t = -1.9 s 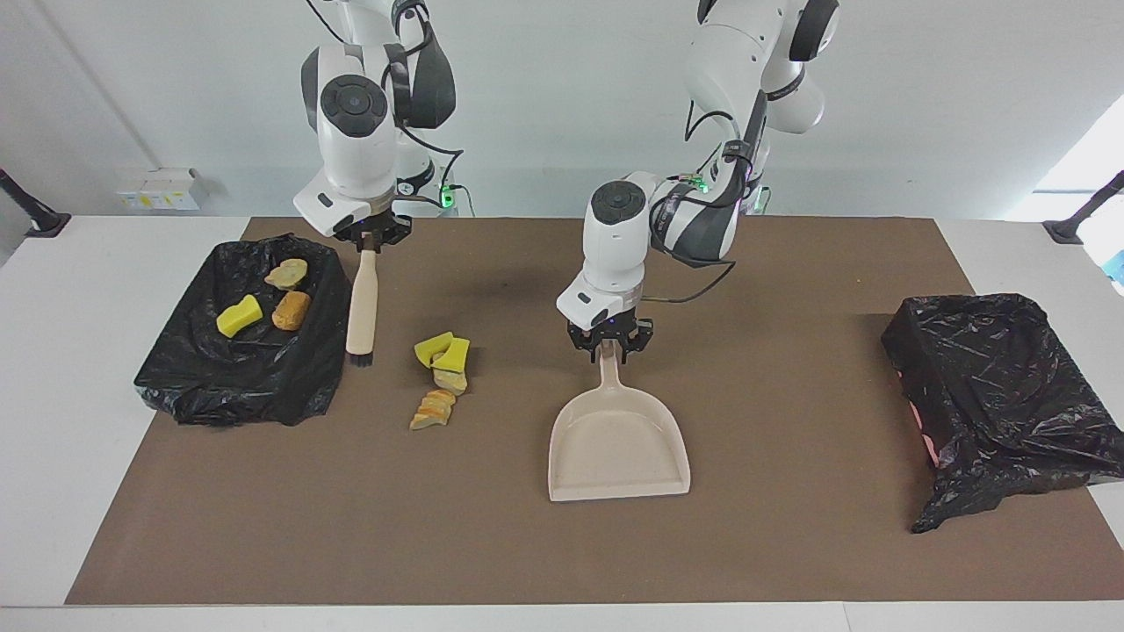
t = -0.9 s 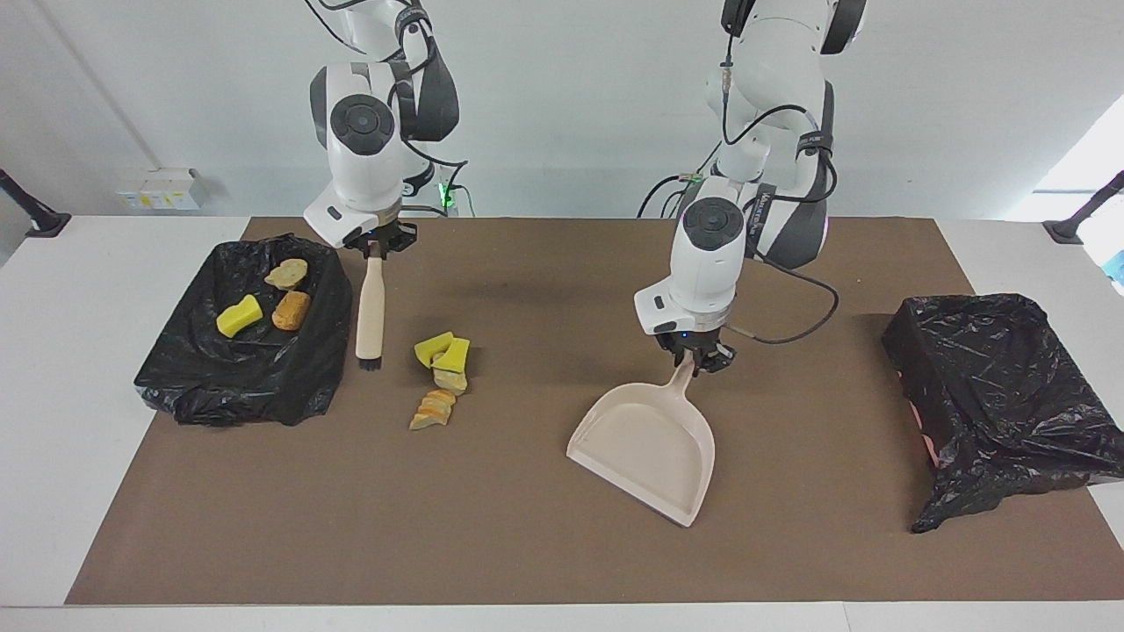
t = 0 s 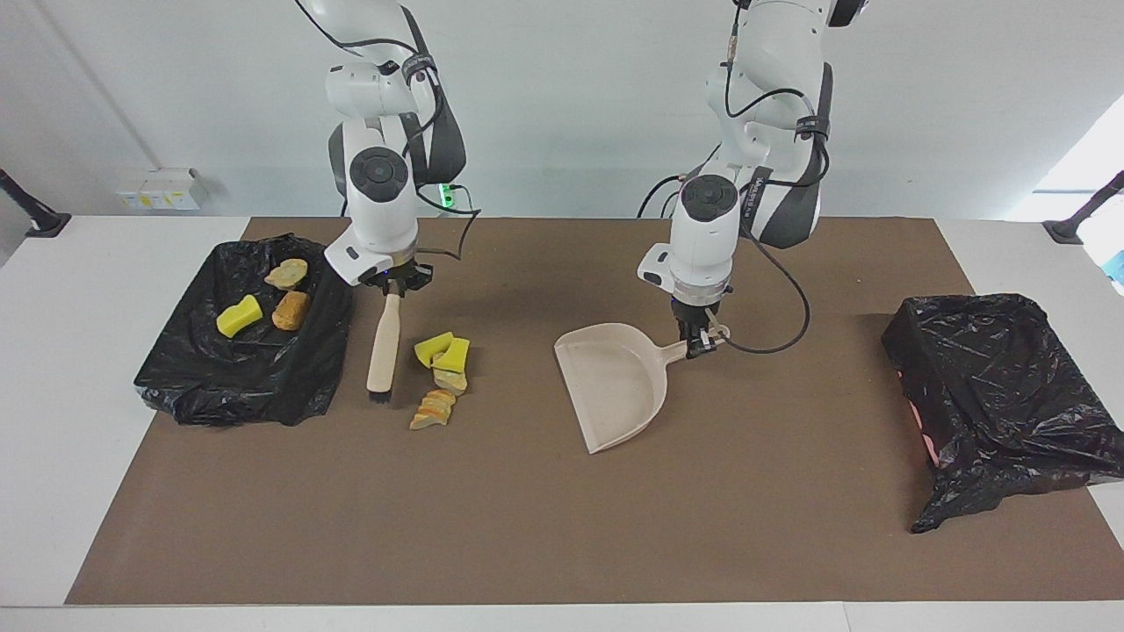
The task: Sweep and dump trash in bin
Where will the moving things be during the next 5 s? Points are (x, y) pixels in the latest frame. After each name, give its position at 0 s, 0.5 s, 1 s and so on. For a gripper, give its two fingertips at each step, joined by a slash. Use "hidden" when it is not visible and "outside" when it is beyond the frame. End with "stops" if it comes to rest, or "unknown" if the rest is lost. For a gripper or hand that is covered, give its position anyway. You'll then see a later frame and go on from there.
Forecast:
beige hand brush: (385, 342) (435, 354) (492, 359) (545, 348) (554, 343) (527, 366) (550, 366) (560, 329) (516, 279) (519, 257) (533, 253)
long yellow sponge piece: (432, 348) (471, 346) (520, 346) (581, 348) (615, 351) (615, 351) (612, 347) stops
short yellow sponge piece: (451, 356) (488, 359) (537, 359) (601, 371) (638, 388) stops
pale bread piece: (450, 379) (481, 380) (525, 379) (582, 377) (609, 379) stops
golden crust bread piece: (432, 409) (461, 409) (508, 410) (560, 411) (576, 411) (576, 411) (589, 406) (601, 412) stops
robot's right gripper: (387, 292)/(401, 293) (426, 314)/(439, 316) (491, 313)/(504, 313) (556, 305)/(568, 304) (531, 274)/(544, 273) (475, 319)/(488, 315) (516, 327)/(527, 322) (541, 291)/(553, 286) (497, 227)/(511, 226) (515, 211)/(527, 210) (530, 215)/(541, 215)

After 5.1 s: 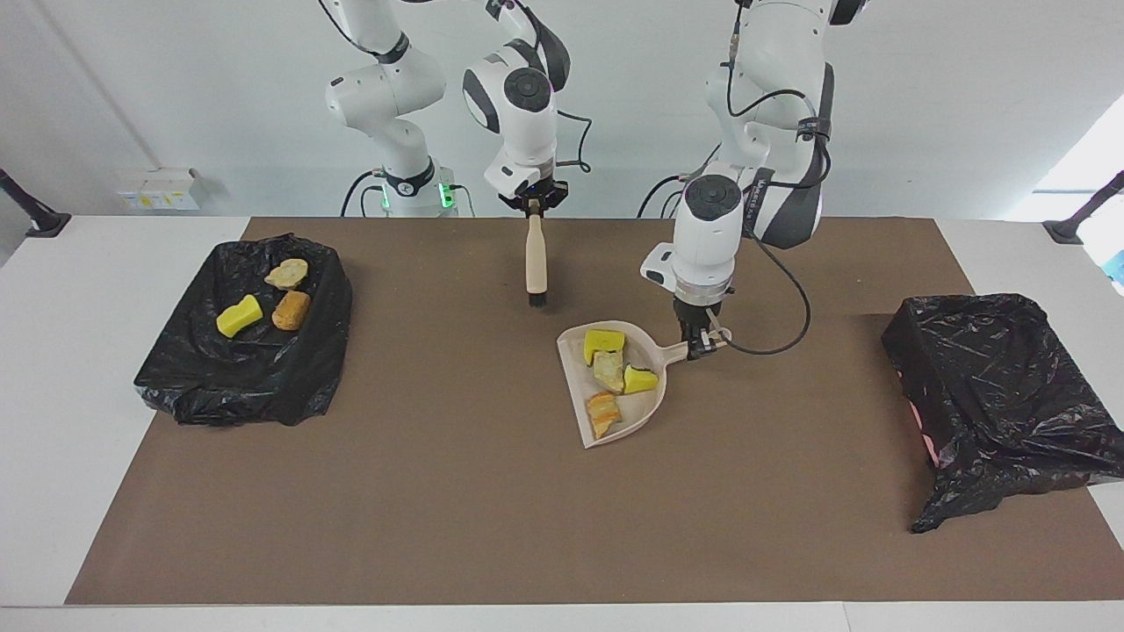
beige dustpan: (618, 377) (618, 377) (622, 378) (640, 387) (684, 399) (734, 381) (798, 365) (872, 342) (947, 318) (1012, 318) (1065, 322)
long yellow sponge piece: (604, 344) (604, 344) (608, 345) (624, 351) (666, 360) (713, 339) (775, 321) (847, 300) (919, 277) (983, 277) (1028, 284)
short yellow sponge piece: (639, 379) (641, 379) (643, 380) (663, 389) (709, 399) (762, 380) (828, 365) (902, 346) (976, 323) (1048, 320) (1101, 323)
pale bread piece: (608, 370) (609, 370) (612, 371) (632, 378) (675, 389) (724, 371) (788, 356) (861, 333) (933, 311) (1002, 308) (1052, 314)
golden crust bread piece: (602, 413) (602, 413) (606, 414) (627, 423) (673, 438) (725, 424) (791, 411) (861, 386) (932, 358) (1002, 357) (1060, 363)
robot's left gripper: (688, 345)/(694, 359) (689, 346)/(695, 359) (690, 346)/(696, 359) (711, 353)/(718, 366) (762, 362)/(771, 377) (813, 339)/(823, 354) (889, 323)/(900, 339) (967, 307)/(978, 323) (1049, 288)/(1060, 303) outside outside
robot's right gripper: (529, 216)/(541, 215) (536, 222)/(547, 221) (544, 225)/(555, 224) (543, 227)/(554, 227) (538, 230)/(579, 228) (515, 225)/(562, 225) (420, 220)/(473, 222) (317, 207)/(373, 215) (233, 158)/(298, 160) (225, 184)/(289, 185) (223, 180)/(287, 182)

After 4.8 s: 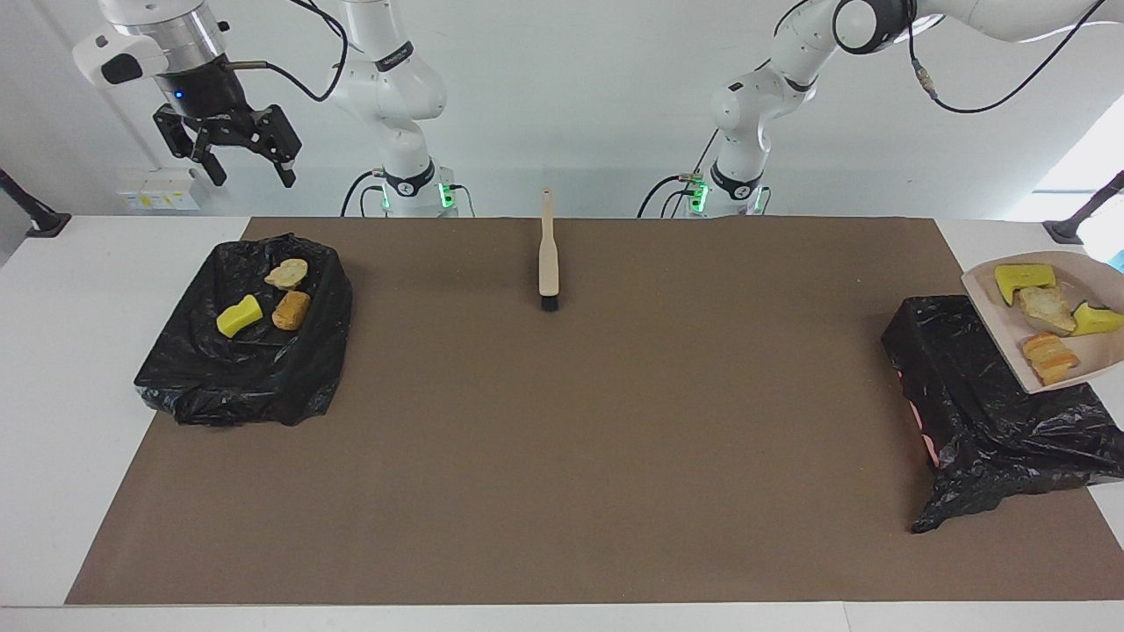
beige dustpan: (1056, 318) (1086, 333) (1088, 345) (1101, 326) (1084, 313) (1031, 325) (968, 347) (897, 380) (821, 413) (706, 437) (627, 431)
long yellow sponge piece: (1024, 279) (1039, 294) (1003, 328) (991, 344) (996, 344) hidden hidden hidden (996, 344) stops
short yellow sponge piece: (1096, 320) (1114, 332) (1068, 359) (1044, 373) (1044, 374) hidden hidden (1043, 374) stops
pale bread piece: (1047, 309) (1065, 324) (1027, 363) (1011, 383) (1015, 384) hidden hidden (1015, 384) stops
golden crust bread piece: (1048, 358) (1085, 375) (1030, 420) (1002, 440) stops
robot's left gripper: outside outside outside outside outside outside (1056, 270)/(1075, 284) (960, 299)/(981, 310) (853, 329)/(872, 337) (725, 352)/(743, 357) (624, 352)/(640, 354)

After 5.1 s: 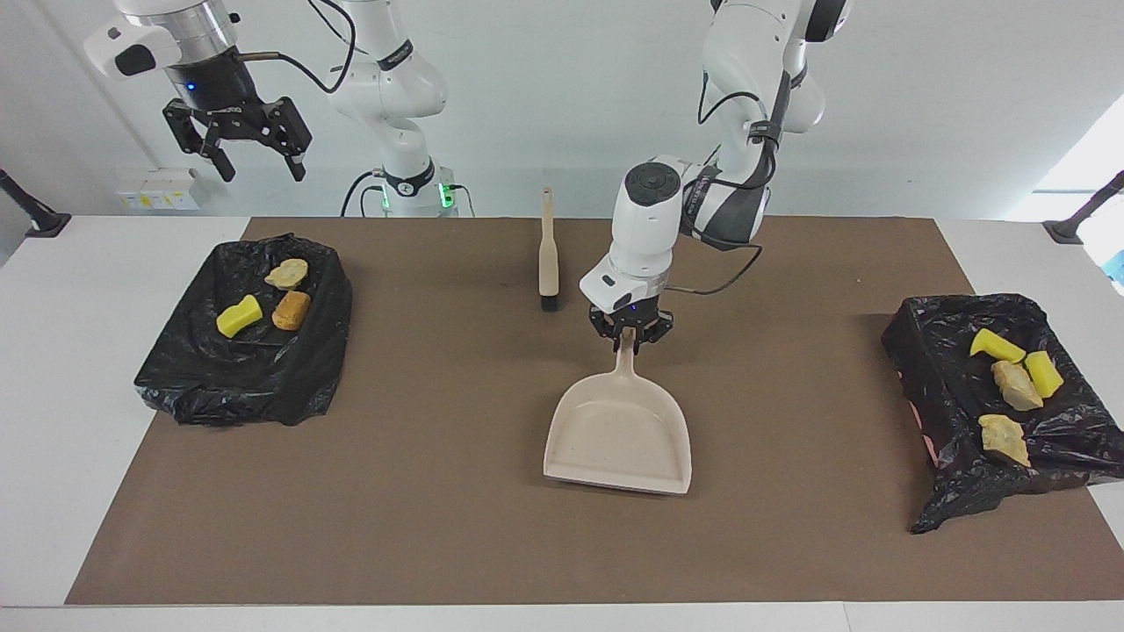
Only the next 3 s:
beige dustpan: (618, 430) (594, 421) stops
robot's left gripper: (618, 350)/(635, 352) (578, 351)/(595, 350) (595, 360)/(643, 354) (706, 366)/(757, 355) (814, 314)/(870, 312) (868, 235)/(928, 239) (870, 224)/(930, 227)

